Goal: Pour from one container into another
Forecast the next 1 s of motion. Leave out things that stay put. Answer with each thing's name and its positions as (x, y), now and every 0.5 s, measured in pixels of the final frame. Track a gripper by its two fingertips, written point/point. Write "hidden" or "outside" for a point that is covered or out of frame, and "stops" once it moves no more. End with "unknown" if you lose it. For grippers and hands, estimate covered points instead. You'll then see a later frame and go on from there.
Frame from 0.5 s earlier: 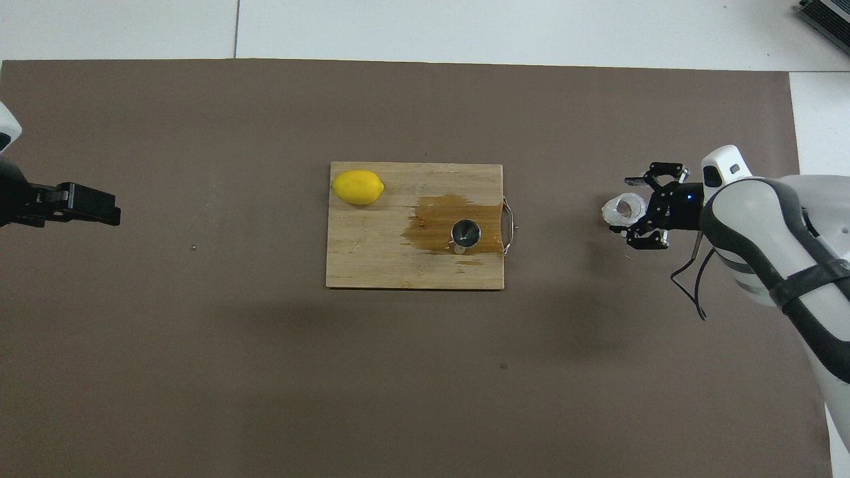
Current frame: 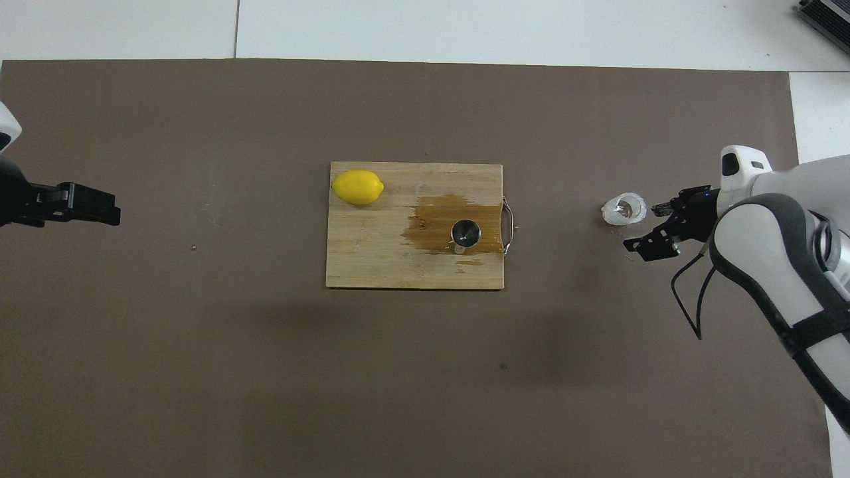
robot's right gripper: (652, 210)/(627, 243) (674, 243)/(632, 258) (713, 237)/(657, 240)

